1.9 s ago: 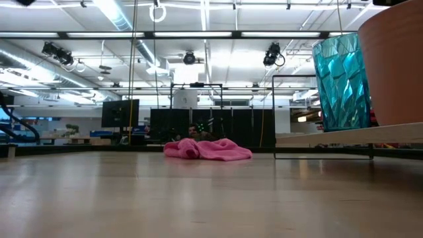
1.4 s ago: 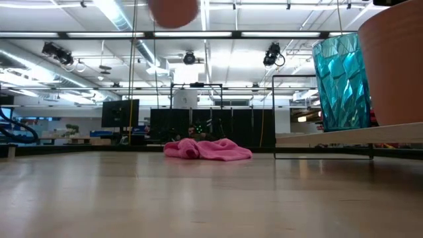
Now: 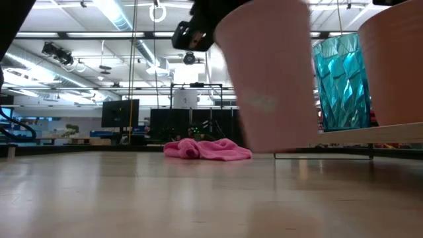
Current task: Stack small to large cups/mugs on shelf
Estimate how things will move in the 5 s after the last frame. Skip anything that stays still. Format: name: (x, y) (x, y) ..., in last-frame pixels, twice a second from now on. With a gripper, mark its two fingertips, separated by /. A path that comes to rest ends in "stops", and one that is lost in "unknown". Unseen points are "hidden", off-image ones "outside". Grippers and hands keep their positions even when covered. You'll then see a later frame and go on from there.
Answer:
pink ribbed cup: (268, 75) (260, 97) (259, 110) (268, 110) (270, 110) stops
robot's left gripper: (236, 64)/(236, 64) (219, 88)/(219, 88) (239, 81)/(244, 76) (236, 75)/(245, 65) (202, 52)/(209, 46) (173, 69)/(176, 69) (169, 77)/(172, 77) (182, 85)/(186, 84) (170, 119)/(174, 118) (175, 120)/(179, 119) (177, 120)/(180, 119)
robot's right gripper: outside outside outside outside outside outside outside outside/(272, 10) (278, 45)/(277, 62) (277, 67)/(275, 82) (270, 77)/(270, 89)

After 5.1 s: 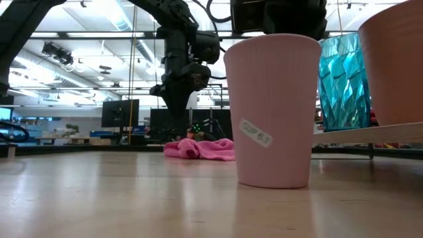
pink ribbed cup: (273, 110) (272, 103) (251, 44) (274, 8) hidden hidden hidden hidden hidden hidden hidden
robot's left gripper: (177, 120)/(180, 119) (177, 120)/(180, 119) (180, 120)/(183, 119) (185, 119)/(188, 118) stops
robot's right gripper: (269, 79)/(268, 89) (259, 88)/(259, 89) (239, 23)/(239, 23) outside outside outside outside outside outside outside outside

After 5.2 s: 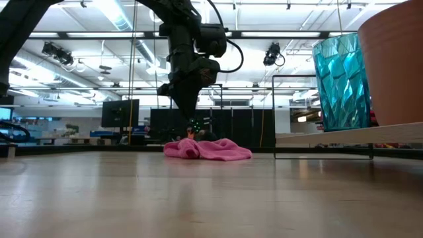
robot's left gripper: (188, 119)/(191, 118) (188, 119)/(191, 118) (186, 81)/(189, 79) outside outside outside outside outside outside outside outside

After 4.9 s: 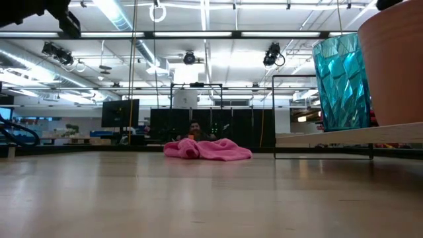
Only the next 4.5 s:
robot's left gripper: outside (94, 8)/(88, 0) (96, 31)/(90, 25) stops

